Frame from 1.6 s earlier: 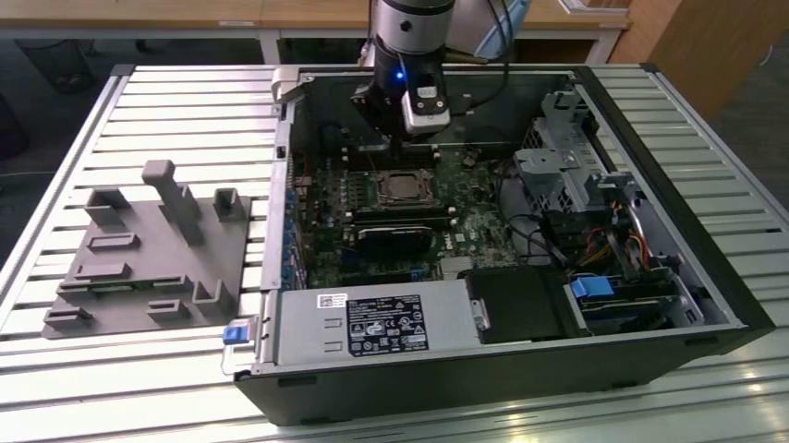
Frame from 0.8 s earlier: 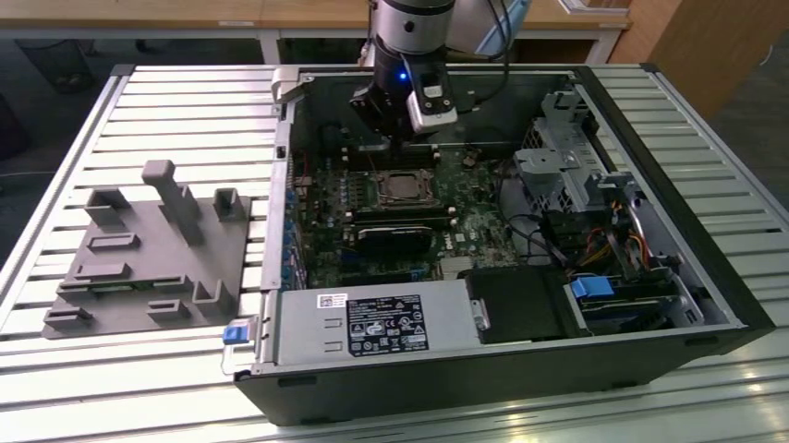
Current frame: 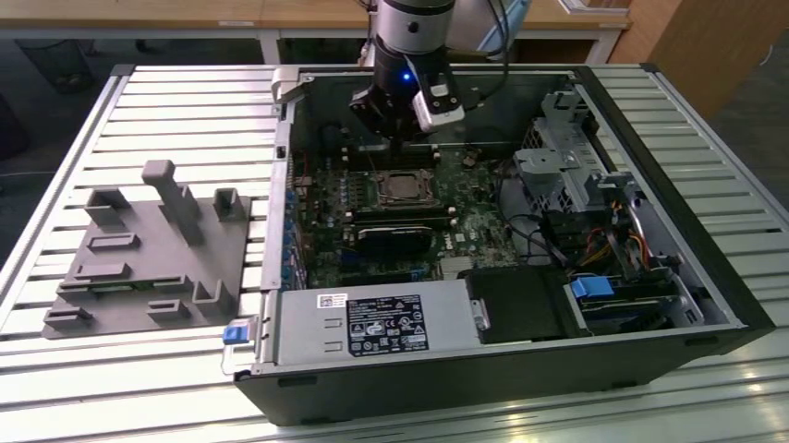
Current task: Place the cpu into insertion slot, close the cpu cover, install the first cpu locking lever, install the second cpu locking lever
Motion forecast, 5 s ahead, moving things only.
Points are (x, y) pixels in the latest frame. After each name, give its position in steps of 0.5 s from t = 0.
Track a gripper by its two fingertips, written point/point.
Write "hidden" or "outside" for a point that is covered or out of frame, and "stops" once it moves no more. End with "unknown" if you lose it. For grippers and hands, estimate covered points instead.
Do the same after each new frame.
gripper: (396, 167)/(395, 167) (397, 168)/(396, 168) (397, 168)/(397, 168) (387, 169)/(387, 169) (380, 169)/(379, 169) (373, 169)/(373, 169) (368, 169)/(367, 169) (363, 168)/(363, 168) (359, 167)/(359, 167) stops

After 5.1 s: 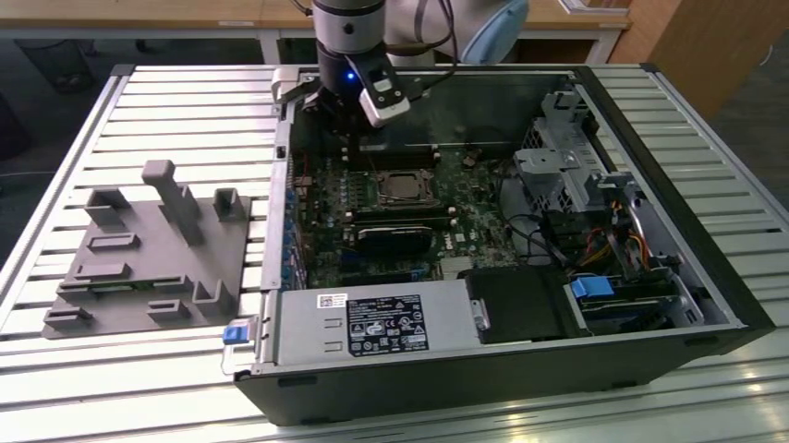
metal CPU locking lever: (371, 159) (373, 158) (376, 158) (385, 159) (391, 160) (391, 160) (391, 160) (392, 160) stops
gripper: (357, 163)/(357, 163) (361, 163)/(361, 163) (370, 162)/(369, 162) (382, 161)/(382, 161) (393, 161)/(393, 161) (393, 161)/(393, 161) (394, 161)/(393, 161) (395, 162)/(395, 162) (398, 163)/(397, 163) stops

